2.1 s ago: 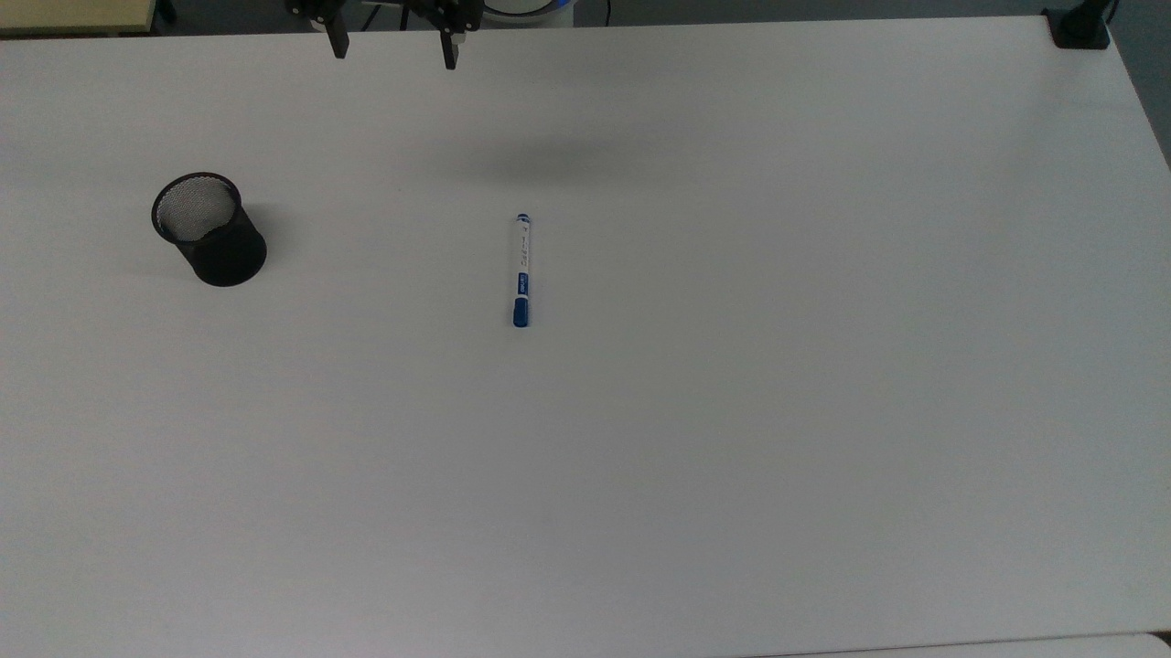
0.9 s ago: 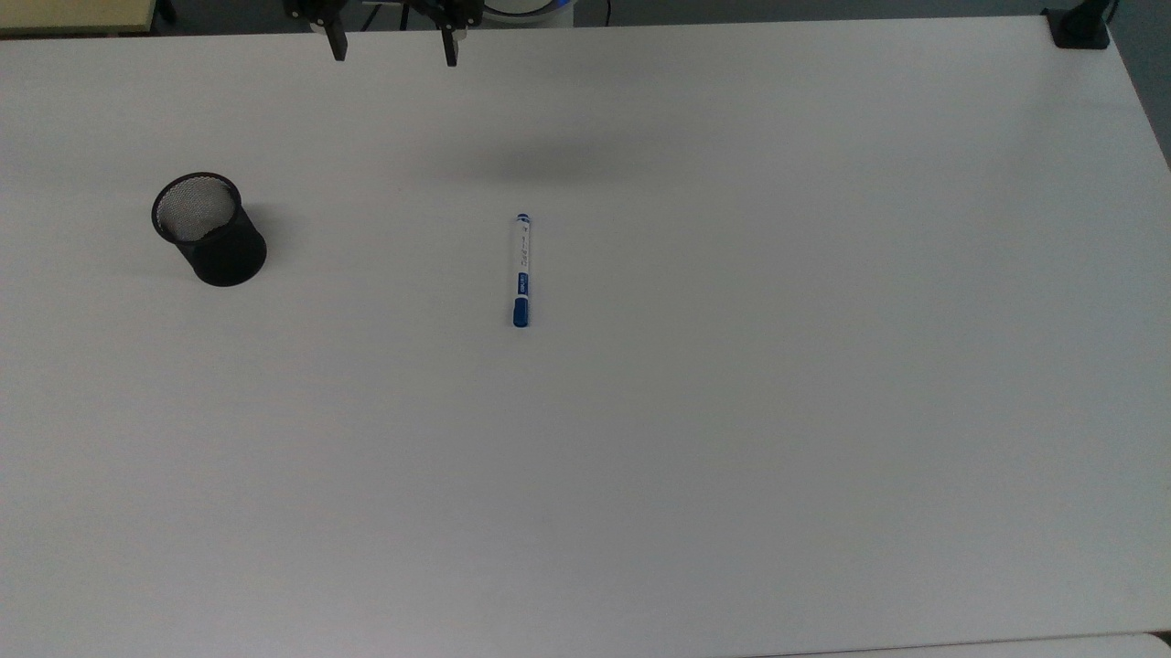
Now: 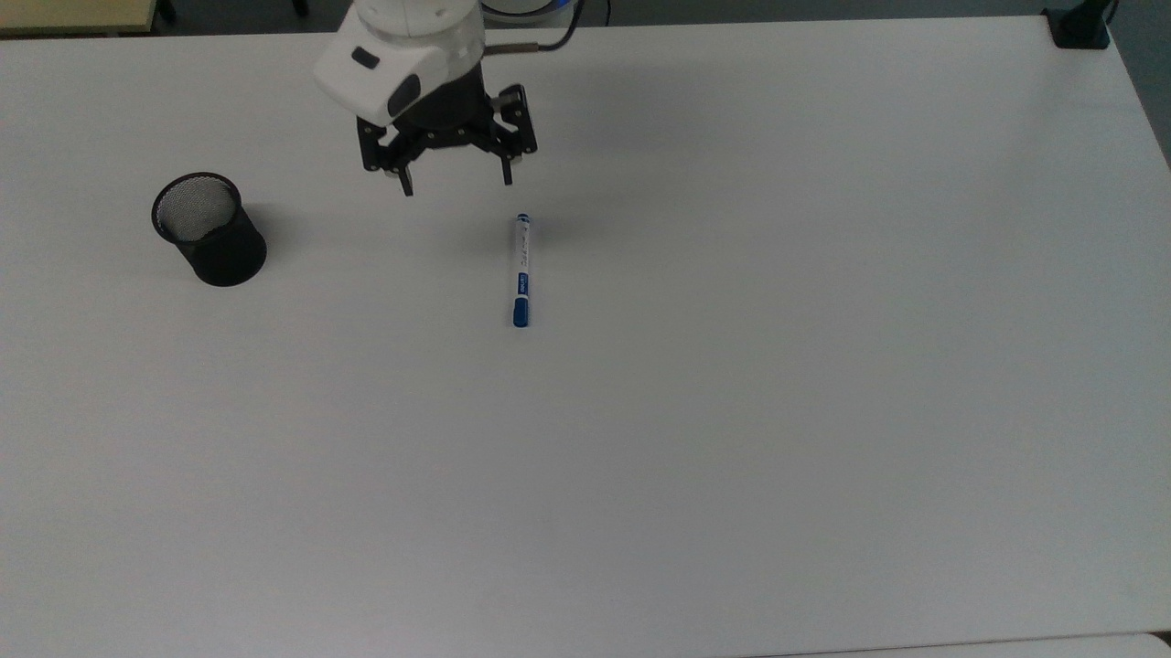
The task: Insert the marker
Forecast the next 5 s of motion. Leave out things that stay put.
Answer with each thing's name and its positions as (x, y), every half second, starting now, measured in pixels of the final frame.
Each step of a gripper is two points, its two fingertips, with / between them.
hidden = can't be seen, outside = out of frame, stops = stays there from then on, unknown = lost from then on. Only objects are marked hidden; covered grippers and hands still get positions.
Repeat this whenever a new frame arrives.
blue and white marker: (521, 271) (521, 271) (521, 271) (523, 271) (527, 272) (442, 238) (289, 177) (186, 160) (169, 176) (151, 194) (159, 205)
gripper: (413, 192)/(504, 182) (467, 262)/(548, 265) (471, 295)/(542, 305) (488, 309)/(534, 317) (517, 314)/(532, 316) (424, 278)/(441, 283) (252, 205)/(270, 211) (143, 182)/(161, 185) (139, 202)/(158, 203) (115, 208)/(133, 210) (132, 223)/(150, 224)

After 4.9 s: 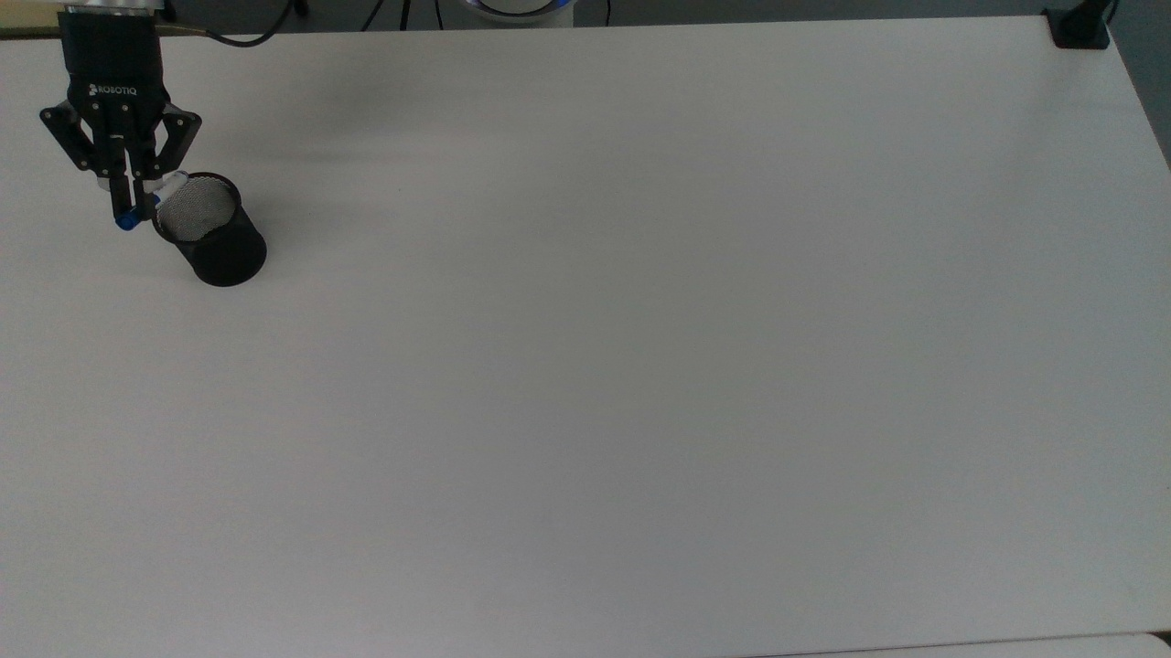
blue and white marker: (154, 199) (175, 221) (184, 231) (197, 229) (209, 231) stops
gripper: (127, 220)/(145, 221) (153, 244)/(171, 244) (161, 253)/(178, 253) (151, 252)/(191, 252) (111, 230)/(184, 230) (99, 192)/(189, 186) (92, 180)/(185, 170) (79, 157)/(173, 134) (95, 116)/(183, 84) (130, 70)/(209, 44) (195, 23)/(278, 9)

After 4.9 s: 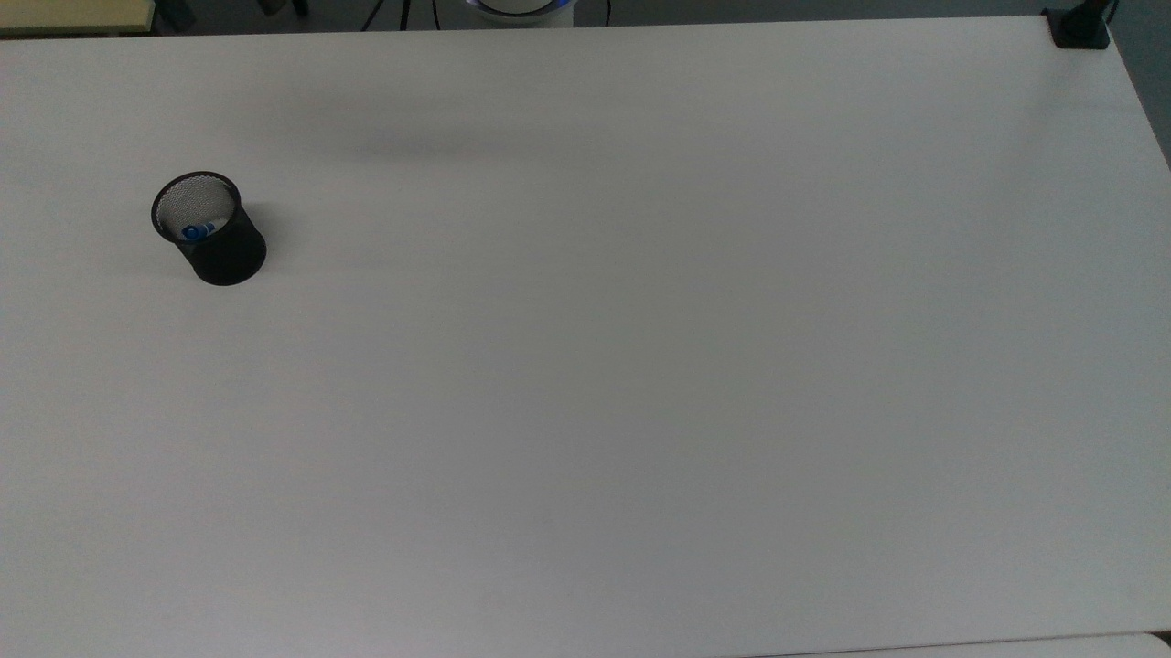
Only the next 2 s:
gripper: (190, 29)/(273, 14) (250, 1)/(339, 4) (275, 10)/(371, 26) (293, 51)/(395, 72) (282, 54)/(386, 70)

